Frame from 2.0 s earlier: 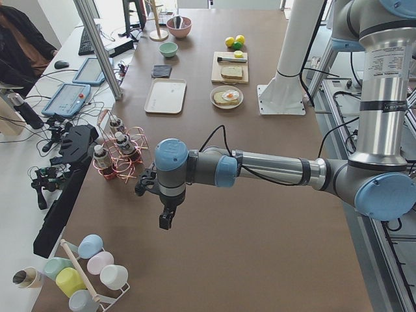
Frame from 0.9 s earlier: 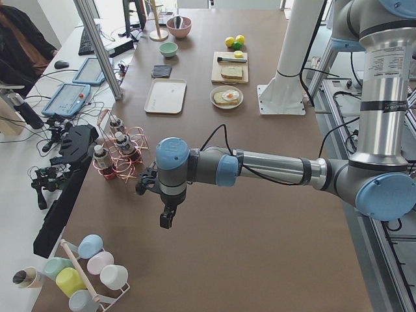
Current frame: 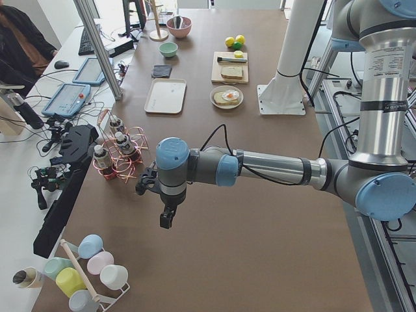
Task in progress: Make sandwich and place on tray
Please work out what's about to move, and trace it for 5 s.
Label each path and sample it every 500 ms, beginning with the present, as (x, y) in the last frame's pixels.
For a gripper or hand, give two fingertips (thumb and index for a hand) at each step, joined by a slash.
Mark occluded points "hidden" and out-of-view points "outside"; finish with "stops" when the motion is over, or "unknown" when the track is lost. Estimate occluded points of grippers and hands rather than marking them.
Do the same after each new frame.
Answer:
human hand on the left: outside outside outside outside outside outside outside outside outside (45, 70)/(49, 72) (60, 60)/(66, 64)
robot's left gripper: (169, 225)/(178, 203) (169, 225)/(178, 203) (169, 226)/(179, 203) (169, 226)/(179, 203) (169, 225)/(178, 202) (168, 224)/(178, 202) (168, 224)/(178, 201) (161, 201)/(173, 181) (153, 161)/(168, 145) (157, 138)/(170, 122) (160, 125)/(170, 109)
robot's right gripper: (214, 7)/(215, 1) (214, 7)/(214, 1) (213, 6)/(214, 0) (213, 6)/(213, 0) (213, 6)/(213, 0) (212, 6)/(213, 0) (211, 5)/outside (205, 2)/outside outside (198, 1)/outside (198, 4)/(197, 2)

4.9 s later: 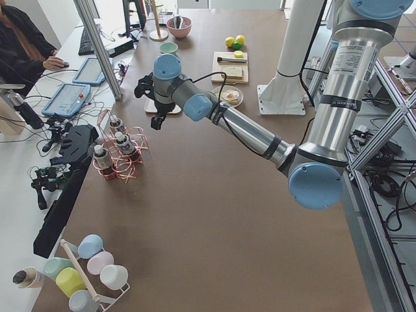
human hand on the left: (60, 60)/(66, 64) (61, 60)/(67, 63) (62, 60)/(69, 63) (68, 51)/(74, 54) (74, 40)/(80, 42) (81, 30)/(86, 31) outside outside outside outside outside
robot's left gripper: (159, 128)/(170, 112) (167, 117)/(175, 101) (178, 112)/(182, 96) (183, 109)/(186, 93) (186, 111)/(190, 96) stops
robot's right gripper: (198, 3)/(197, 1) (198, 9)/(197, 7) (199, 19)/(198, 17) (202, 33)/(202, 32) (209, 45)/(209, 43) (218, 58)/(217, 56) (226, 65)/(225, 62) (231, 68)/(230, 65) (233, 71)/(232, 67) (232, 71)/(232, 69) (233, 67)/(233, 67)

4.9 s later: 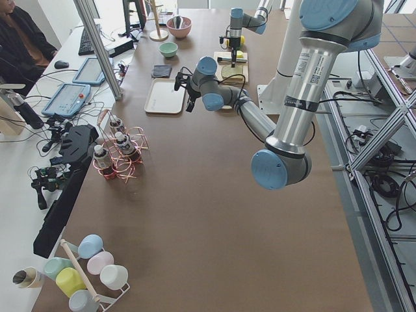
plain bread slice: (231, 71) (230, 72) (228, 74) (228, 81) (228, 88) (227, 91) stops
robot's left gripper: (187, 111)/(191, 97) (187, 111)/(191, 97) (187, 112)/(191, 97) (187, 113)/(191, 98) (186, 113)/(190, 99) (186, 114)/(190, 99) (186, 114)/(190, 99) (189, 112)/(192, 98) (200, 108)/(202, 93) (213, 107)/(214, 93) (225, 109)/(226, 98)
robot's right gripper: (233, 69)/(233, 68) (232, 63)/(232, 63) (229, 70)/(229, 70) (230, 79)/(230, 79) (229, 85)/(229, 85) (230, 89)/(230, 88) (229, 88)/(228, 87) (223, 78)/(223, 78) (212, 65)/(214, 65) (205, 57)/(207, 55) (204, 54)/(206, 52)

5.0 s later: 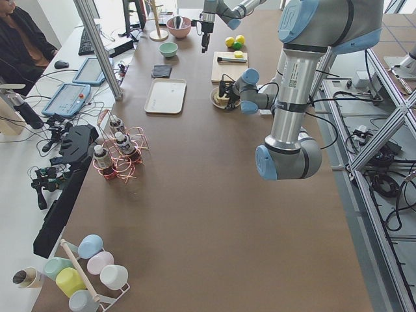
plain bread slice: (226, 94) (226, 94) (226, 94) (226, 93) (227, 93) (227, 92) (222, 86) (216, 80) (206, 75) (191, 74) (178, 79)
round white plate: (226, 97) (226, 97) (226, 97) (226, 97) (227, 96) (227, 95) (222, 90) (216, 83) (206, 79) (191, 77) (178, 82)
bread slice with fried egg: (226, 97) (226, 97) (226, 97) (226, 97) (227, 96) (227, 96) (222, 90) (216, 84) (206, 79) (191, 78) (178, 83)
robot's left gripper: (226, 109)/(226, 98) (229, 110)/(229, 103) (229, 112)/(229, 105) (229, 113)/(229, 108) (228, 111)/(229, 109) (228, 107)/(228, 106) (225, 103)/(225, 102) (221, 99)/(221, 99) (214, 89)/(213, 88) (200, 88)/(200, 87) (184, 91)/(183, 90)

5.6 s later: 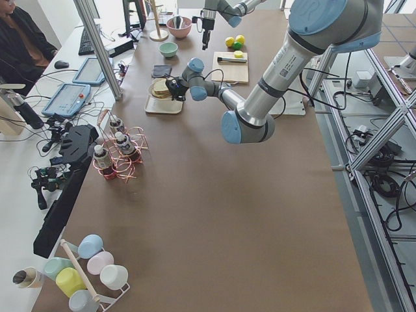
robot's left gripper: (173, 100)/(172, 100) (172, 103)/(172, 102) (175, 106)/(172, 99) (170, 105)/(166, 92) (168, 106)/(167, 91) (168, 111)/(167, 96) (164, 128)/(166, 112) (157, 151)/(163, 134) (152, 181)/(161, 162) (167, 210)/(178, 189) (174, 217)/(184, 196)
robot's right gripper: (204, 51)/(206, 50) (204, 51)/(206, 50) (203, 51)/(205, 49) (201, 48)/(203, 47) (195, 42)/(196, 40) (192, 39)/(193, 36) (195, 31)/(195, 26) (200, 19)/(199, 13) (203, 10)/(201, 2) (207, 2)/outside (209, 1)/outside

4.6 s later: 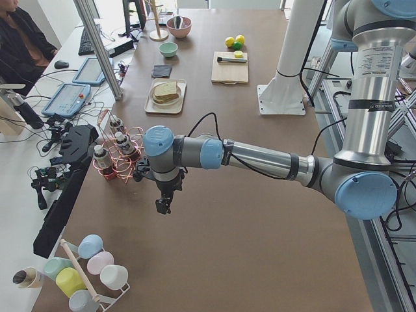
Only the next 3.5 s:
robot's left gripper: (169, 212)/(179, 191) (176, 219)/(186, 198) (181, 226)/(190, 203) stops

